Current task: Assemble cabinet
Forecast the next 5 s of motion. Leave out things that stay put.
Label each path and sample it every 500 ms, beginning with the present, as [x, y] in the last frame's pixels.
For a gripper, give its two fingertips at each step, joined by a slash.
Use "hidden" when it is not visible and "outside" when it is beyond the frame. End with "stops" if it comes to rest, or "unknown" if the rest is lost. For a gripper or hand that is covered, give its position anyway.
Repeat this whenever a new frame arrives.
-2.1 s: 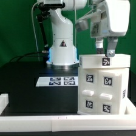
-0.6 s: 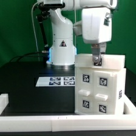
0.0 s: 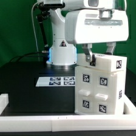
white cabinet top: [101, 62] [102, 62] [103, 63] [102, 62] [103, 62] [112, 61] [116, 62] stops
white cabinet body with doors: [100, 91] [101, 91] [102, 91] [104, 90] [107, 90] [115, 91] [116, 92] stops
gripper: [92, 61]/[106, 59] [91, 61]/[109, 60] [91, 62]/[112, 60] [92, 62]/[114, 60] [95, 61]/[115, 60] [105, 61]/[118, 60] [106, 57]/[121, 56] [107, 50]/[124, 47] [103, 54]/[133, 49] [99, 55]/[131, 49] [102, 56]/[125, 50]

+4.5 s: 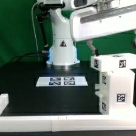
white cabinet body with doors: [116, 92] [116, 92] [116, 92] [116, 92] [116, 92] [115, 92] [113, 92] [112, 92] [112, 92] [113, 92] [115, 92]
gripper: [99, 55]/[131, 49] [102, 56]/[125, 50] [106, 55]/[117, 51] [116, 55]/[109, 52] [125, 61]/[109, 57] [121, 65]/[110, 61] [117, 65]/[111, 61] [113, 65]/[114, 61] [108, 64]/[118, 62] [106, 64]/[122, 62] [105, 65]/[126, 63]

